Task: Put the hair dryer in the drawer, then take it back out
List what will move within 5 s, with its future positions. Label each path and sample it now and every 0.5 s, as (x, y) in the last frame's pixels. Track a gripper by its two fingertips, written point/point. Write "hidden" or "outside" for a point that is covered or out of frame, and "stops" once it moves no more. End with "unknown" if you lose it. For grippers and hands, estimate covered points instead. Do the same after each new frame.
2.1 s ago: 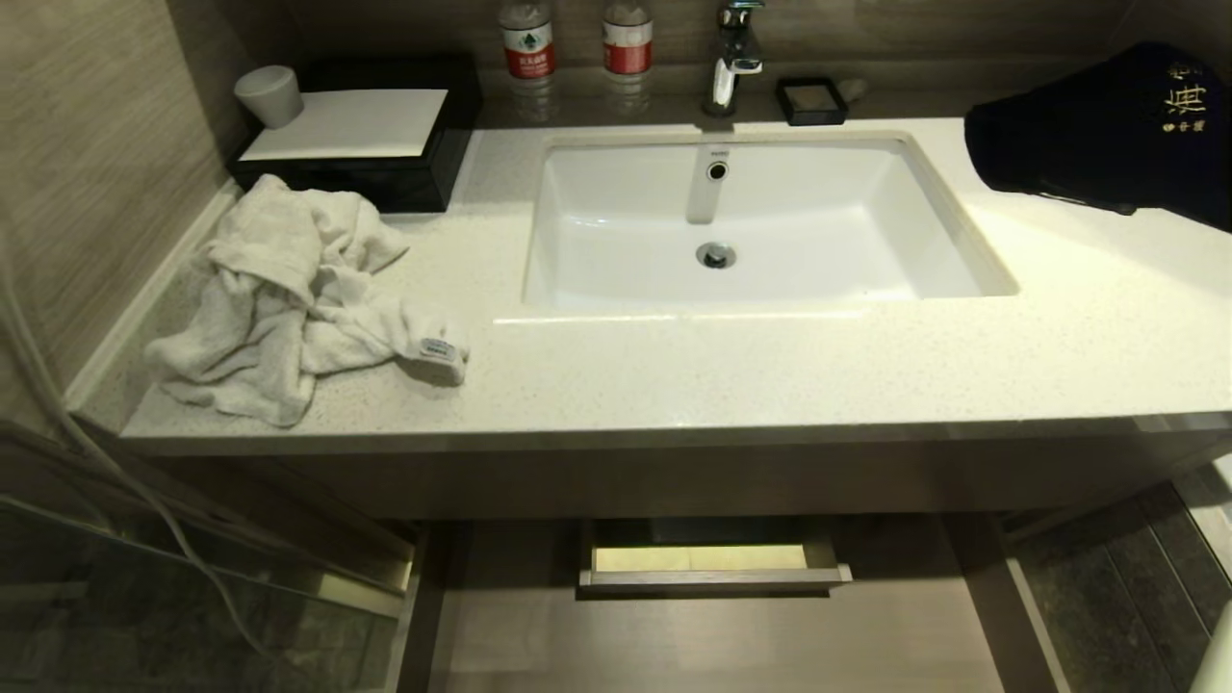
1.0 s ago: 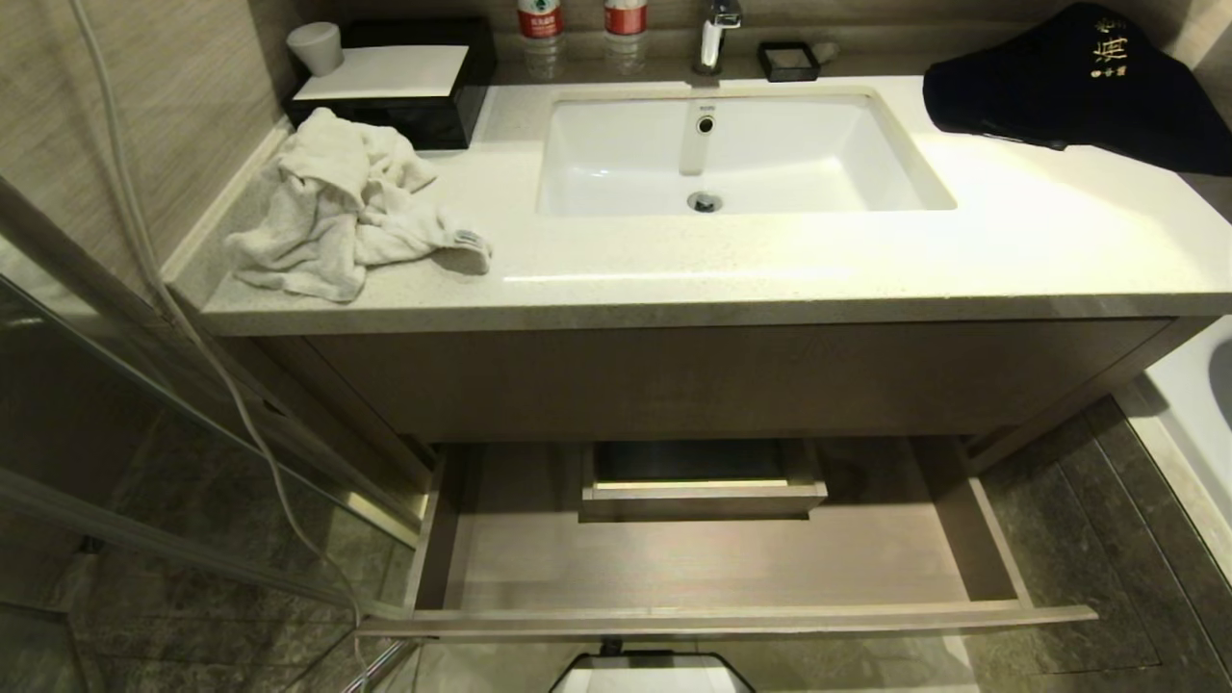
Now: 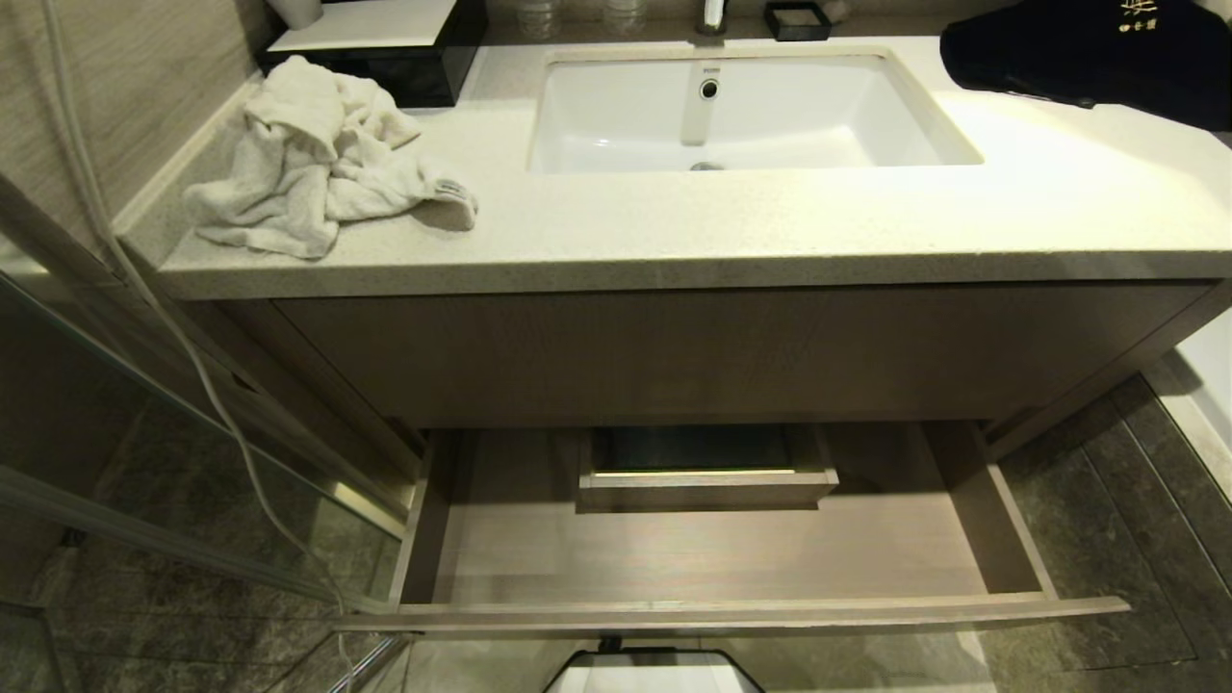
white hair dryer: hidden hidden hidden hidden hidden hidden (1197, 689) (1171, 639) (1134, 590) (1101, 571) (1069, 551)
wooden drawer: (720, 531) (728, 518) (728, 520) (731, 531) (734, 558) stops
robot's right gripper: outside outside outside outside outside outside outside outside outside (1181, 514)/(1187, 515) (1112, 512)/(1118, 512)

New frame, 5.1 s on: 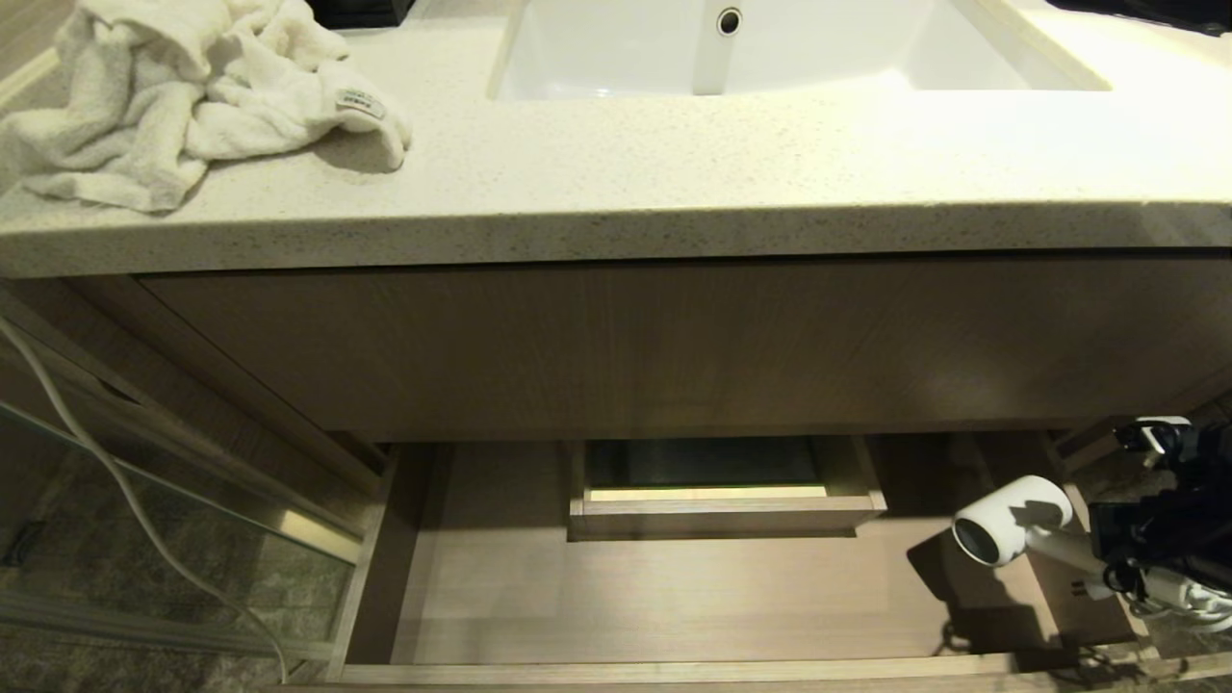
white hair dryer: (1065, 549) (1028, 554) (991, 559) (956, 564) stops
robot's right gripper: (1109, 515)/(1114, 515) (1080, 539)/(1085, 539) (1009, 541)/(1013, 541) (976, 537)/(980, 537) (967, 548)/(982, 545) (952, 561)/(1005, 549) (979, 583)/(1054, 564) (1010, 567)/(1103, 543) (1106, 449)/(1168, 433) (1225, 373)/(1229, 372) outside

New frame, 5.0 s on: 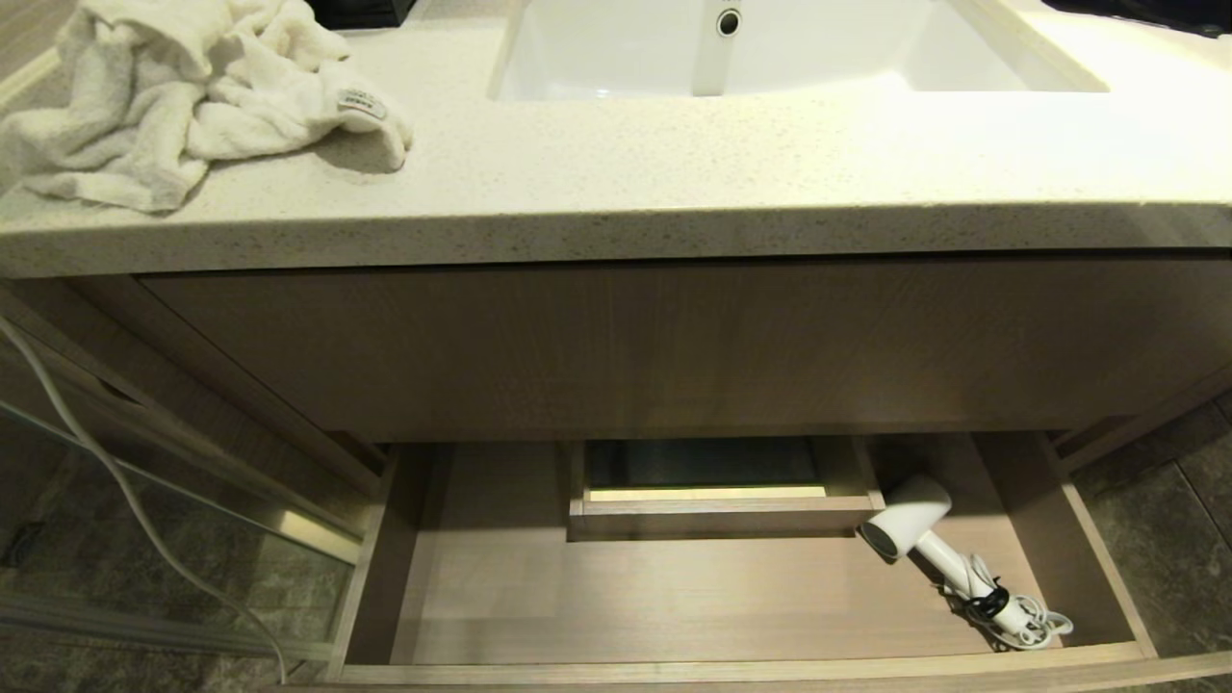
wooden drawer: (735, 566) (735, 566) (735, 566) (735, 566) (734, 554) (729, 508) (724, 462) stops
robot's right gripper: outside outside outside outside outside (999, 547)/(1002, 547) (1026, 473)/(1028, 473) (1220, 620)/(1223, 619) outside outside outside

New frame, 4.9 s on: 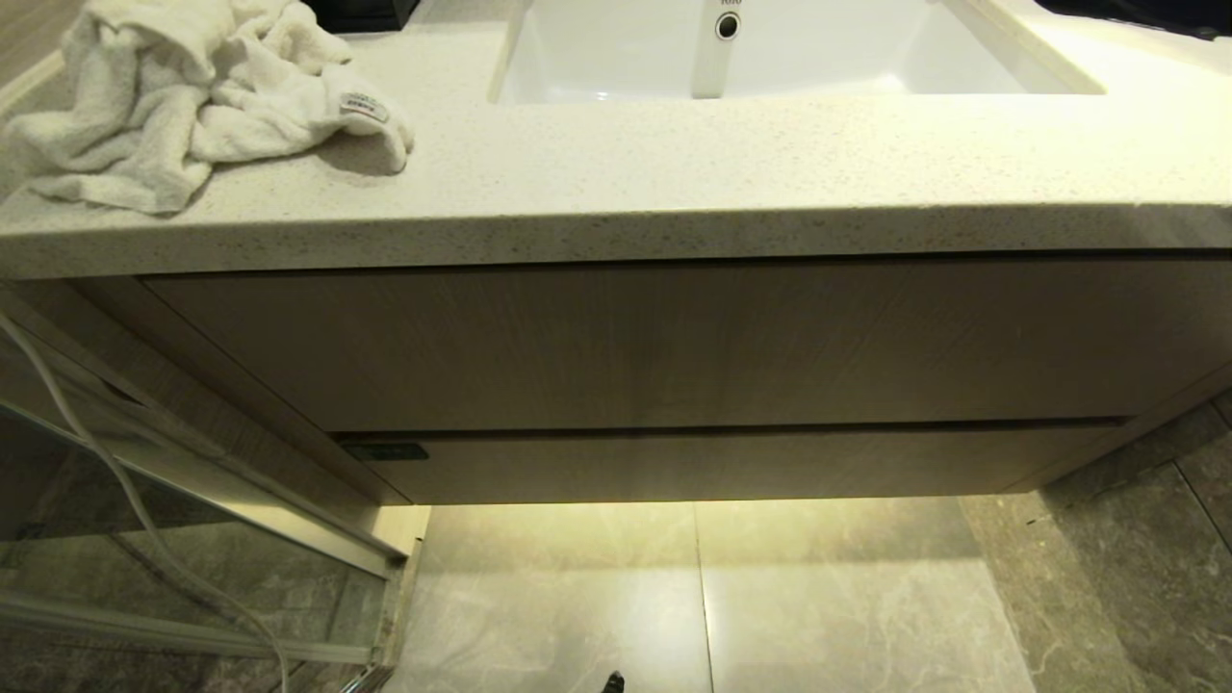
robot's right gripper: outside outside outside outside (1112, 640)/(1114, 637) (974, 622)/(974, 619) (842, 557)/(847, 511) (851, 550)/(865, 477) (809, 512)/(836, 440) (788, 492)/(816, 423) (780, 498)/(806, 431)

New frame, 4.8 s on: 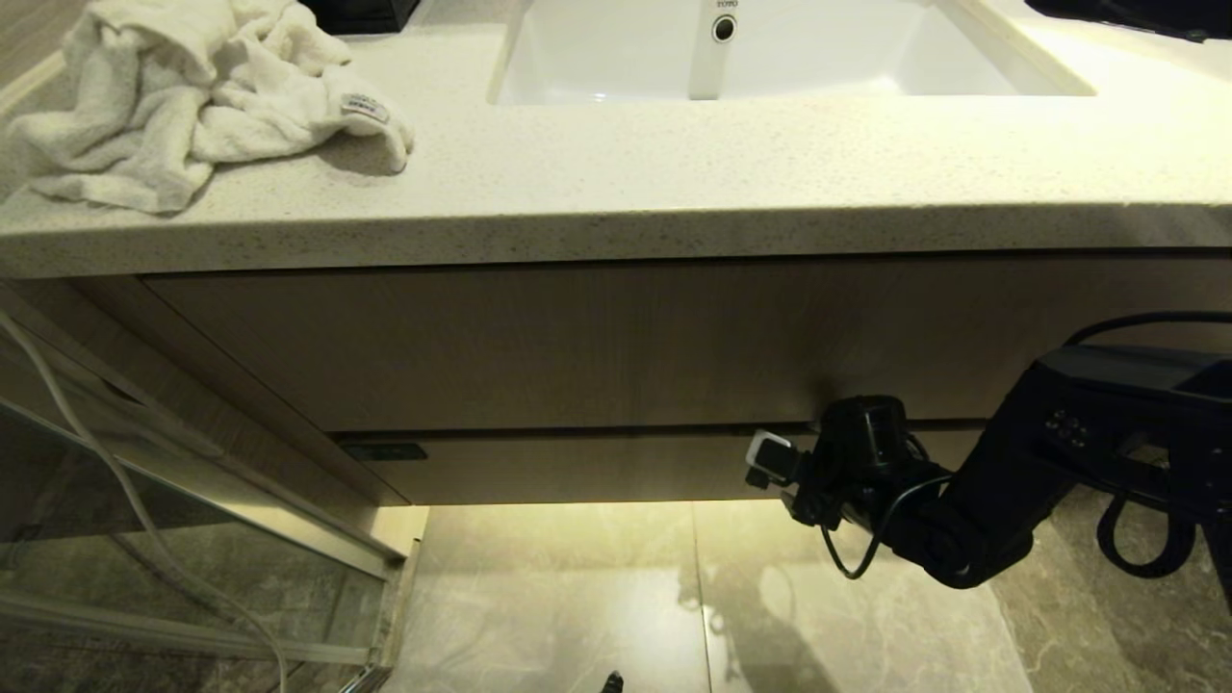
white hair dryer: hidden hidden hidden (928, 500) (941, 536) (947, 554) stops
wooden drawer: (724, 456) (724, 461) (727, 480) (731, 519) (734, 553) (735, 566) stops
robot's right gripper: (781, 491)/(808, 424) (785, 518)/(811, 448) (789, 550)/(822, 476) (809, 580)/(876, 515) (952, 511)/(1085, 483) outside outside outside outside outside (1163, 575)/(1214, 566)

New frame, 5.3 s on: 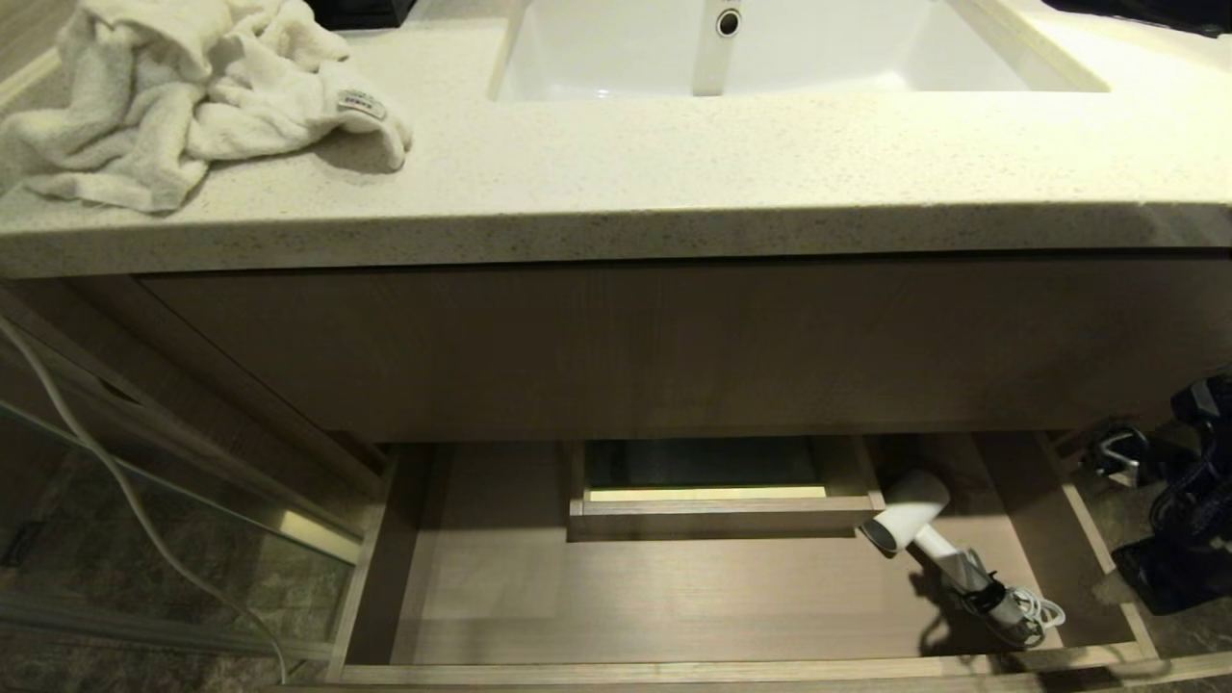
white hair dryer: (947, 554) (947, 554) (947, 554) (947, 554) (947, 554) (947, 554) (964, 552) (976, 551) (983, 552) stops
robot's right gripper: (1103, 597)/(1173, 575) (1049, 599)/(1116, 564) (970, 552)/(1026, 519) (943, 565)/(999, 531) (927, 576)/(978, 541) (915, 568)/(956, 536) (935, 552)/(951, 539) (948, 537)/(964, 524) (958, 557)/(976, 545) (952, 557)/(973, 546) (952, 535)/(975, 524)

